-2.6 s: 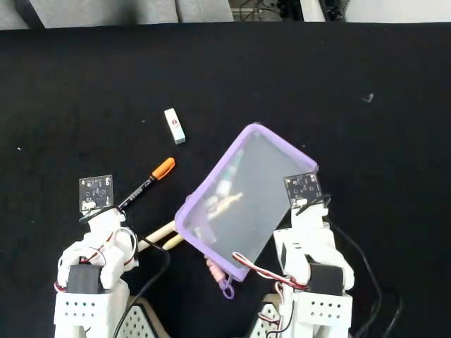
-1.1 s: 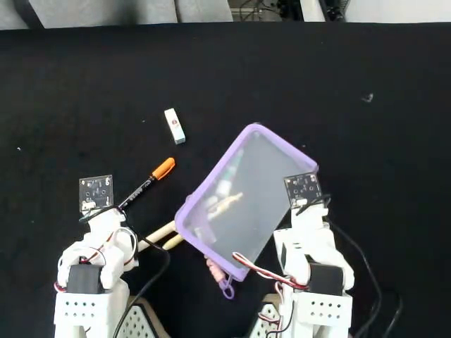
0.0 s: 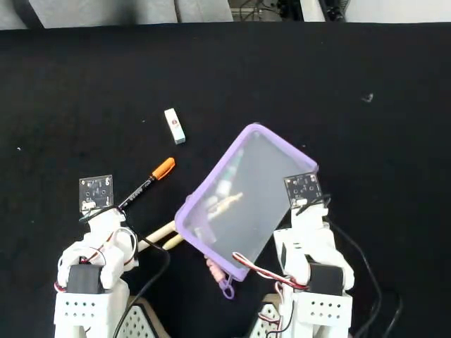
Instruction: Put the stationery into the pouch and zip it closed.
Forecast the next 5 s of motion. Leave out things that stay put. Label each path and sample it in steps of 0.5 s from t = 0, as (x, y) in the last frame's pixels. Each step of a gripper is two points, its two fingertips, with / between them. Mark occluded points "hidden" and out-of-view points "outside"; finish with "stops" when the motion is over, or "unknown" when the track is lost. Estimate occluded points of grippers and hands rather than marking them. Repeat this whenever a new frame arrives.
right gripper: (295, 210)/(302, 208) (295, 210)/(302, 208) (295, 210)/(302, 208) (295, 210)/(302, 208) (295, 210)/(302, 208) (295, 210)/(302, 208) (295, 210)/(302, 208) (295, 210)/(302, 208) (295, 210)/(302, 208) (295, 207)/(303, 205) (289, 200)/(299, 196)

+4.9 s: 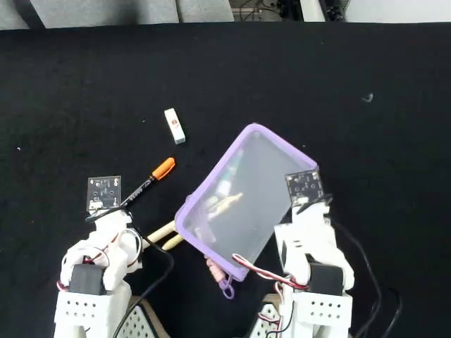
purple mesh zipper pouch: (246, 201) (246, 201) (246, 201) (246, 201) (249, 199) (260, 193) (258, 185) (252, 166) (245, 155) (238, 151) (224, 136)
left gripper: (108, 213)/(116, 213) (79, 214)/(98, 210) (56, 215)/(78, 207) (24, 227)/(42, 215) (6, 247)/(16, 236) (4, 252)/(11, 241) (4, 252)/(11, 241) (2, 248)/(16, 234) (49, 190)/(90, 175) (120, 155)/(177, 162) (145, 163)/(201, 177)
right gripper: (295, 204)/(303, 202) (265, 183)/(284, 172) (224, 211)/(247, 187) (202, 254)/(220, 228) (205, 270)/(221, 250) (212, 264)/(223, 255) (196, 235)/(205, 228) (199, 172)/(208, 166) (214, 147)/(224, 140) (223, 126)/(237, 121) (200, 78)/(215, 72)

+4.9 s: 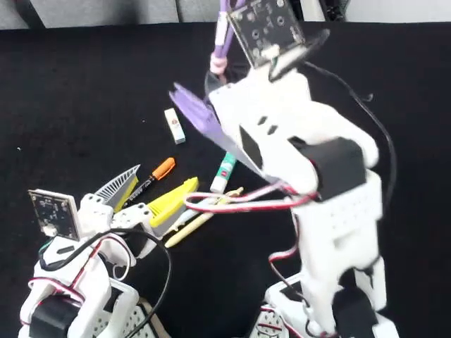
purple mesh zipper pouch: (228, 135) (210, 141) (208, 152) (206, 155) (205, 145) (203, 135) (182, 113) (158, 96) (146, 87) (149, 85) (165, 106)
green and white glue stick: (225, 170) hidden hidden hidden hidden (211, 158) stops
pale yellow pen: (204, 218) (204, 218) (203, 218) (201, 218) (196, 217) (191, 215) stops
left gripper: (140, 165)/(197, 177) (168, 157)/(220, 177) (169, 150)/(207, 169) (171, 146)/(198, 161) (176, 145)/(197, 155) (180, 144)/(195, 149) (172, 134)/(186, 141) (168, 126)/(179, 137) (166, 122)/(176, 135) (164, 122)/(176, 135) (165, 125)/(180, 134)
right gripper: (211, 75)/(225, 69) (159, 94)/(174, 85) (160, 112)/(176, 102) (178, 104)/(194, 95) (220, 58)/(233, 52) (262, 11)/(273, 8) (246, 48)/(279, 48) (211, 74)/(256, 70) (185, 78)/(230, 72) (181, 70)/(216, 65) (217, 28)/(246, 25)

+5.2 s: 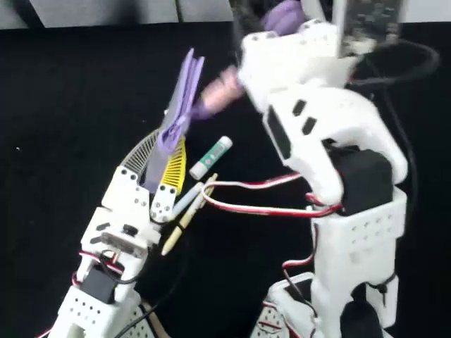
purple mesh zipper pouch: (175, 120) (176, 122) (186, 129) (194, 134) (185, 126) (171, 113) (163, 107) (160, 106) (177, 112) (203, 120) (205, 119)
left gripper: (166, 127)/(182, 134) (168, 127)/(183, 134) (176, 133)/(191, 139) (182, 137)/(197, 142) (165, 133)/(182, 139) (136, 125)/(156, 133) (123, 122)/(145, 130) (119, 122)/(142, 128) (138, 128)/(161, 135) (166, 136)/(187, 145) (177, 135)/(195, 145)
right gripper: (240, 4)/(269, 0) (252, 1)/(280, 0) outside outside (233, 57)/(253, 44) (180, 104)/(204, 87) (153, 119)/(179, 95) (149, 116)/(173, 92) (166, 123)/(186, 103) (190, 132)/(204, 114) (205, 119)/(219, 103)

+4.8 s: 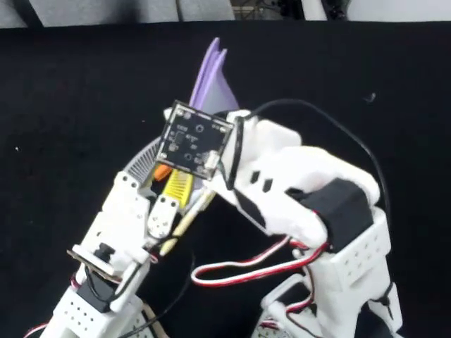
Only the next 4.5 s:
purple mesh zipper pouch: (204, 119) (208, 120) (204, 122) (200, 126) (200, 135) (198, 148) (180, 149) (173, 147) (166, 145) (164, 140)
orange-capped marker: (139, 191) (139, 191) (139, 191) (139, 191) (138, 191) (136, 191) (121, 179) (113, 177) (106, 176) (106, 176)
white eraser: (175, 126) (175, 126) (175, 126) (175, 126) (175, 126) (175, 126) (167, 114) (165, 111) (162, 107) (162, 107)
left gripper: (168, 134)/(188, 144) (191, 136)/(205, 146) (191, 137)/(206, 148) (194, 138)/(208, 152) (201, 144)/(214, 162) (203, 155)/(218, 173) (189, 161)/(201, 170) (182, 155)/(195, 165) (175, 149)/(189, 161) (176, 144)/(188, 156)
right gripper: (194, 130)/(206, 116) (222, 102)/(240, 83) (277, 64)/(293, 48) (256, 75)/(274, 56) (213, 98)/(233, 80) (190, 113)/(211, 100) (180, 134)/(199, 121) (181, 133)/(196, 124) (182, 132)/(192, 127) (197, 94)/(207, 89)

